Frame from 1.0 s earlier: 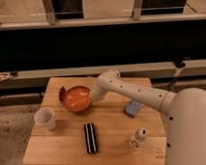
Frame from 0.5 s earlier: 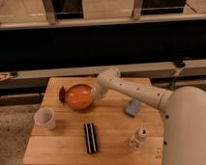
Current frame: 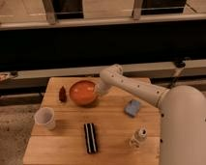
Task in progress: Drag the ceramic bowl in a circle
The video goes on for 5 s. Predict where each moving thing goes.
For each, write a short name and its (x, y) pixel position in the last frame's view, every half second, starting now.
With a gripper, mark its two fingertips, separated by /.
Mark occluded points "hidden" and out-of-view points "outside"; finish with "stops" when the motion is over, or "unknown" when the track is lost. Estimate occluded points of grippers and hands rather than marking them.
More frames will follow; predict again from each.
orange ceramic bowl: (83, 93) (90, 90) (98, 88) (106, 89) (110, 94) (108, 100) (102, 106) (92, 109) (82, 109) (79, 102) (77, 99)
robot's right gripper: (96, 105)/(95, 104) (102, 102)/(101, 101) (111, 101)/(109, 100) (118, 102)/(117, 101) (122, 108)/(121, 107) (123, 113)/(122, 113) (116, 119)/(114, 118) (106, 122)/(104, 121) (96, 119)/(95, 119) (92, 112)/(91, 111) (91, 108)/(90, 107)

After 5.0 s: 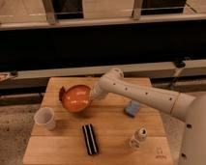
orange ceramic bowl: (77, 99) (78, 96) (79, 94) (87, 89) (95, 88) (98, 91) (101, 94) (102, 98) (96, 101) (91, 103) (86, 104)
robot's right gripper: (91, 108)/(90, 107) (91, 108)/(90, 107) (92, 105)/(91, 104) (100, 101)/(99, 100) (107, 100)/(106, 99) (113, 102)/(112, 101) (116, 107)/(115, 106) (115, 112)/(113, 111) (109, 115)/(108, 114) (104, 116)/(103, 116) (100, 115)/(99, 114)

